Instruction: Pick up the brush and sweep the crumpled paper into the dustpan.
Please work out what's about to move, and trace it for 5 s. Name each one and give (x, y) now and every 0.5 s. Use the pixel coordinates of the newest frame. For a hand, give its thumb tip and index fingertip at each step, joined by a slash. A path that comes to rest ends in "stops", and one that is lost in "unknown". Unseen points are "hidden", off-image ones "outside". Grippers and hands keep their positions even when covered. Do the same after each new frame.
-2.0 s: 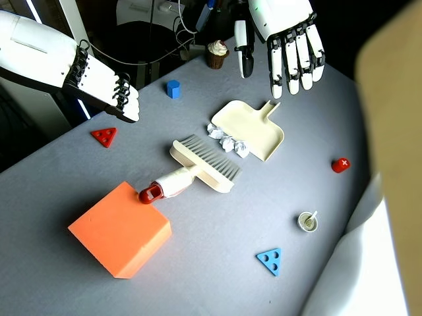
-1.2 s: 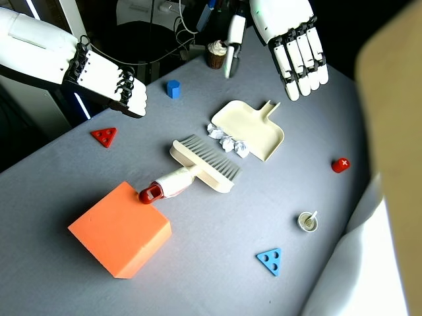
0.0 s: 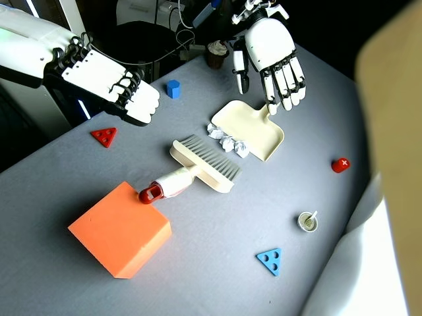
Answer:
cream dustpan: (249, 129) (249, 129) (249, 129) (249, 129) (246, 127) (241, 123) (244, 125) (250, 128) (249, 132) stops
left robot hand: (86, 96)/(144, 124) (84, 95)/(143, 124) (86, 93)/(145, 120) (86, 92)/(145, 119) (86, 93)/(144, 120) (86, 93)/(144, 120) (86, 100)/(141, 127) (93, 127)/(142, 145) (113, 157)/(158, 161) (135, 166)/(180, 172) (152, 180)/(196, 188)
right robot hand: (243, 92)/(273, 113) (247, 96)/(278, 115) (250, 100)/(280, 118) (247, 103)/(276, 121) (250, 103)/(272, 118) (255, 103)/(267, 114) (258, 104)/(270, 115) (264, 105)/(277, 117) (266, 109)/(279, 120) stops

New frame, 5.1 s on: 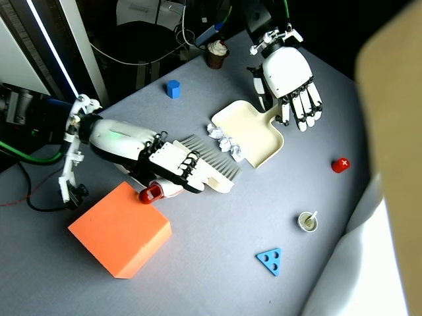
cream hand brush with red handle tip: (196, 169) (197, 170) (198, 171) (199, 169) (199, 162) (199, 156) (211, 142) (207, 150) (214, 141) (231, 126) (227, 134)
cream dustpan: (249, 132) (249, 133) (249, 134) (249, 134) (249, 135) (249, 135) (250, 135) (249, 135) (244, 136) stops
orange block: (121, 230) (123, 233) (126, 235) (127, 238) (127, 241) (127, 244) stops
left robot hand: (156, 183)/(199, 191) (161, 183)/(208, 194) (167, 183)/(217, 196) (174, 184)/(217, 194) (185, 186)/(201, 182) (195, 187)/(186, 170) (206, 177)/(197, 155) (198, 186)/(195, 161) (208, 178)/(204, 153) (231, 158)/(224, 135) (228, 171)/(220, 147)
right robot hand: (267, 109)/(280, 120) (268, 110)/(281, 121) (268, 110)/(282, 121) (268, 110)/(282, 121) (268, 110)/(281, 121) (267, 110)/(281, 121) (268, 110)/(281, 121) (266, 110)/(279, 121) (262, 112)/(275, 122) stops

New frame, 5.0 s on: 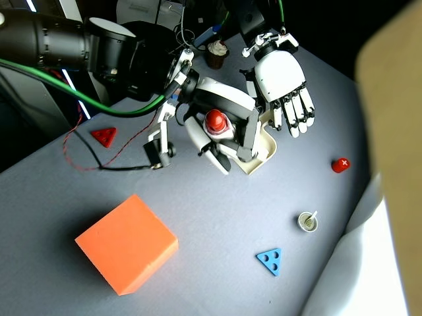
cream hand brush with red handle tip: (227, 134) (224, 133) (224, 126) (227, 122) (228, 120) (210, 125) (182, 129) (160, 145) (146, 173) (143, 180) (144, 180)
left robot hand: (228, 171)/(220, 147) (224, 169)/(217, 145) (225, 159)/(218, 136) (230, 153)/(223, 129) (232, 151)/(224, 127) (215, 163)/(201, 137) (184, 168)/(161, 141) (157, 170)/(150, 152) (135, 160)/(177, 172) (115, 118)/(180, 144) (99, 114)/(155, 142)
right robot hand: (260, 113)/(273, 125) (260, 113)/(273, 125) (260, 113)/(273, 125) (261, 113)/(274, 125) (262, 113)/(274, 124) (262, 113)/(275, 125) (259, 114)/(279, 131) (256, 112)/(288, 137) (263, 106)/(300, 132) (264, 98)/(305, 124) (259, 94)/(302, 122)

